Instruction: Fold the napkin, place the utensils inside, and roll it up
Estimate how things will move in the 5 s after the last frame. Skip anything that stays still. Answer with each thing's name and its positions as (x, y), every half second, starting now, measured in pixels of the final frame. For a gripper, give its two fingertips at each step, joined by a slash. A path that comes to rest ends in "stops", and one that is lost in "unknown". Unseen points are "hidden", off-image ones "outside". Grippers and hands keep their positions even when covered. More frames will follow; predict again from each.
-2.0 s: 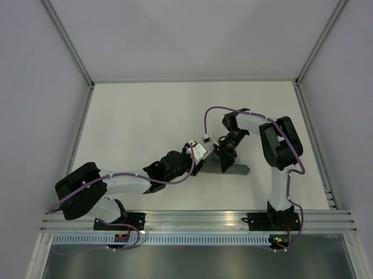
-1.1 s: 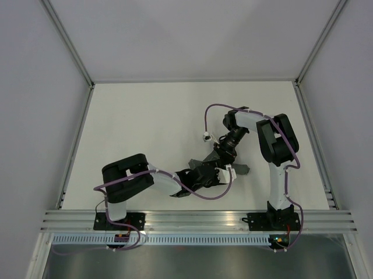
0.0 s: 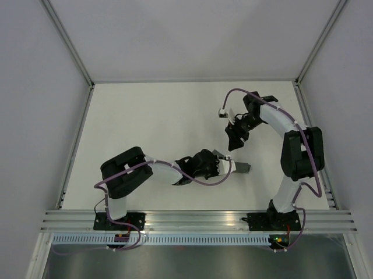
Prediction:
rolled grey napkin: (221, 166) (222, 164) (221, 164) (221, 164) (220, 162) (220, 157) (211, 150) (204, 145) (201, 144) (199, 141) (199, 139)
robot's left gripper: (219, 166)/(220, 170) (220, 165)/(220, 167) (220, 165)/(221, 166) (220, 166)/(221, 168) (213, 154)/(216, 158) (191, 122)/(198, 125) (181, 148)/(189, 148) (186, 140)/(193, 139) (186, 134)/(193, 133) (188, 130)/(195, 130) (189, 128)/(197, 128)
robot's right gripper: (229, 149)/(231, 142) (239, 154)/(244, 142) (225, 171)/(227, 158) (222, 168)/(223, 162) (221, 166)/(221, 161) (219, 161)/(220, 158) (208, 153)/(210, 150) (198, 147)/(201, 146) (195, 144)/(198, 142) (194, 144)/(200, 141) (197, 141)/(202, 139)

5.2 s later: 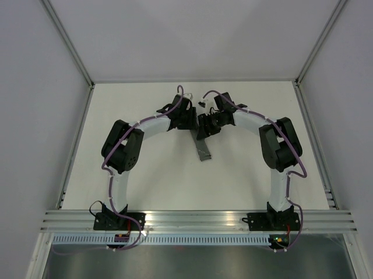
robot's left gripper: (189, 127)/(197, 127) (190, 127)/(198, 127) (190, 127)/(198, 127) (190, 123)/(200, 123) (190, 124)/(199, 124) (192, 128)/(200, 128) (194, 126)/(203, 126) (195, 125)/(203, 126) (195, 125)/(203, 125) (195, 122)/(204, 122) (193, 121)/(202, 121)
robot's right gripper: (198, 138)/(203, 136) (199, 135)/(204, 133) (201, 136)/(203, 135) (206, 134)/(207, 133) (206, 134)/(208, 134) (206, 135)/(208, 134) (205, 135)/(207, 135) (204, 134)/(207, 134) (204, 132)/(207, 132) stops

